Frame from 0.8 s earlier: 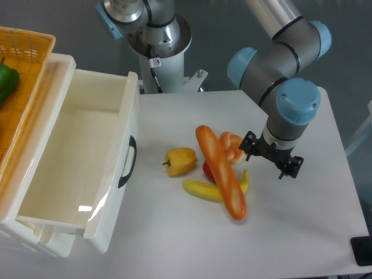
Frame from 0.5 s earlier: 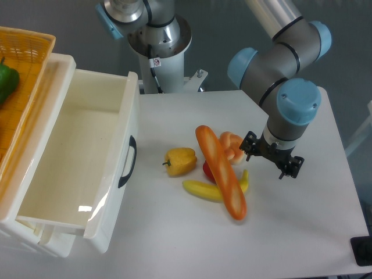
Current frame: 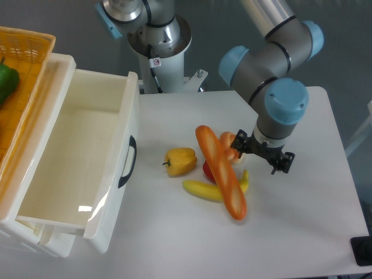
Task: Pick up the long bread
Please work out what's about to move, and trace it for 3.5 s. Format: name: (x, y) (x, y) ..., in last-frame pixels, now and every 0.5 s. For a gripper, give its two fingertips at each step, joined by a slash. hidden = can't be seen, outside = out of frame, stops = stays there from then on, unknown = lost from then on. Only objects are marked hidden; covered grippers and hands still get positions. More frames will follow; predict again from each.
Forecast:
long orange baguette: (221, 173) (221, 173) (221, 173) (221, 173) (221, 173) (223, 172) (226, 173) (240, 182)
gripper: (274, 172)/(244, 157) (256, 159)/(226, 146) (239, 153)/(209, 144) (234, 149)/(203, 148) (230, 147)/(200, 147) (223, 148)/(207, 148) (217, 149)/(217, 149) (233, 152)/(233, 152)

